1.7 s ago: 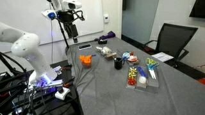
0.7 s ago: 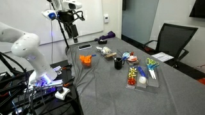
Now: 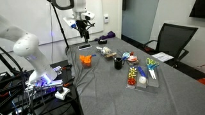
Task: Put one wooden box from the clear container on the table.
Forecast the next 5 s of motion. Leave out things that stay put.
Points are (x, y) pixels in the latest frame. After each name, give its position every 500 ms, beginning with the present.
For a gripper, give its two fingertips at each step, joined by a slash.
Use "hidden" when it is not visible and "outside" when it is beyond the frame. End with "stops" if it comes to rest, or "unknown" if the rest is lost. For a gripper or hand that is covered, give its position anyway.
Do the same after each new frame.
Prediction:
gripper: (87, 42)/(82, 38) (93, 45)/(89, 39) (98, 45)/(94, 39) (99, 45)/(95, 39) (102, 47)/(99, 41) (107, 51)/(104, 45) (110, 55)/(107, 49) (111, 57)/(108, 51) (111, 58)/(108, 52) (111, 58)/(109, 54) (111, 56)/(110, 54)

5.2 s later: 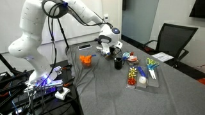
small rectangular wooden box: (111, 55) (111, 54) (108, 50) (105, 48) (105, 51) (104, 55) (104, 59) (105, 63) (105, 65) (106, 67) (106, 69)
gripper: (111, 55)/(110, 53) (111, 54)/(110, 52) (108, 49)/(107, 47) (106, 48)/(104, 46) (104, 54)/(103, 52) (103, 58)/(102, 56) (103, 61)/(102, 59) (104, 64)/(103, 62) (105, 65)/(103, 63) (105, 67)/(103, 62) (106, 68)/(102, 61)

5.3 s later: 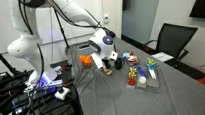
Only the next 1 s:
gripper: (107, 69)/(102, 62) (108, 66)/(103, 60) (108, 63)/(102, 58)

